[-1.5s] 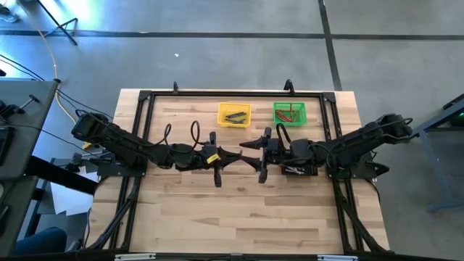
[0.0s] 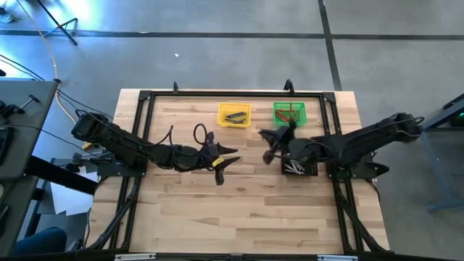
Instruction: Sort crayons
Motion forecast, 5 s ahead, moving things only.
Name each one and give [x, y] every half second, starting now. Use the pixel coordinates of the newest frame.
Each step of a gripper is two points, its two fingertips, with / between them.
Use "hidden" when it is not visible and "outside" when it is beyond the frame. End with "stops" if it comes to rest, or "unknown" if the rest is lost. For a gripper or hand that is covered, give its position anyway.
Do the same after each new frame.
gray crayon: [260, 132] hidden hidden hidden hidden hidden hidden [294, 165] [294, 165] [294, 165] hidden
robot's left gripper: [239, 151]/[240, 157] [239, 151]/[240, 157] [238, 151]/[240, 156] [233, 156]/[234, 161] [206, 159]/[209, 162] [184, 163]/[188, 166] [179, 165]/[183, 168] [179, 165]/[182, 168] [180, 167]/[180, 167] [195, 158]/[195, 158] [231, 151]/[231, 151]
robot's right gripper: [260, 131]/[260, 131] [293, 145]/[293, 145] [291, 152]/[292, 151] [280, 157]/[283, 153] [268, 162]/[270, 156] [267, 150]/[269, 145] [266, 143]/[269, 138] [266, 144]/[268, 139] [266, 144]/[268, 139] [266, 144]/[269, 139] [253, 153]/[255, 148]

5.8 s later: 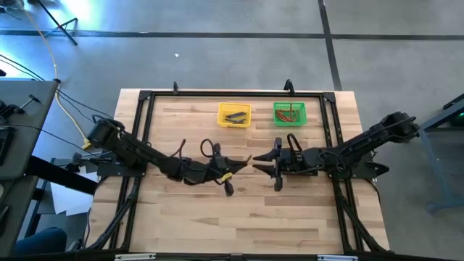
orange crayon: [248, 159] [249, 156] [249, 155] [249, 155] [249, 155] [246, 149] [273, 116] [284, 116] stops
robot's right gripper: [253, 165]/[253, 160] [252, 161]/[253, 155] [252, 158]/[252, 153] [248, 157]/[248, 151] [240, 158]/[240, 155] [240, 156]/[240, 156] [272, 114]/[273, 113] [282, 104]/[282, 104] [282, 106]/[283, 105] [276, 110]/[279, 108] [276, 129]/[277, 126]

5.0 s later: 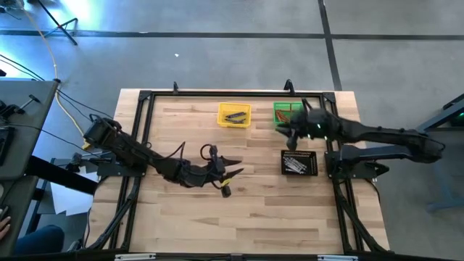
robot's right gripper: [276, 129]/[277, 126] [278, 153]/[278, 149] [279, 164]/[279, 159] [278, 165]/[278, 161] [279, 164]/[280, 160] [279, 166]/[280, 162] [279, 166]/[280, 162] [282, 162]/[283, 158] [283, 155]/[284, 151] [290, 147]/[290, 143] [295, 141]/[295, 137]

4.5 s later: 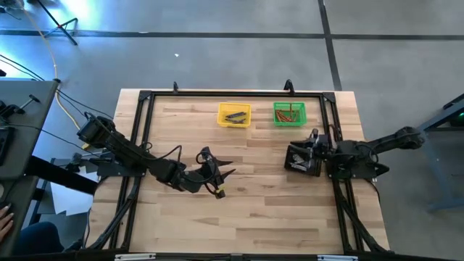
robot's left gripper: [234, 163]/[236, 169] [234, 163]/[236, 169] [234, 163]/[236, 169] [234, 162]/[236, 168] [234, 162]/[236, 168] [230, 162]/[232, 168] [209, 164]/[209, 170] [191, 158]/[191, 164] [186, 154]/[185, 160] [181, 139]/[182, 145] [179, 125]/[181, 129]
robot's right gripper: [290, 147]/[290, 143] [295, 141]/[295, 137] [301, 118]/[303, 116] [320, 101]/[323, 101] [326, 98]/[330, 98] stops

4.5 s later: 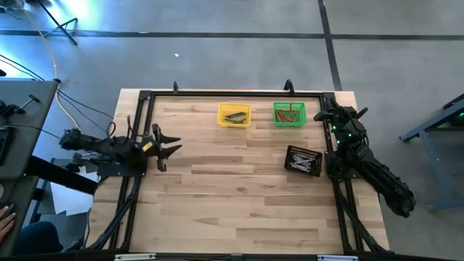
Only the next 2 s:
robot's left gripper: [181, 139]/[182, 145] [179, 125]/[181, 129] [165, 105]/[168, 107] [156, 100]/[159, 101] [155, 99]/[159, 101]

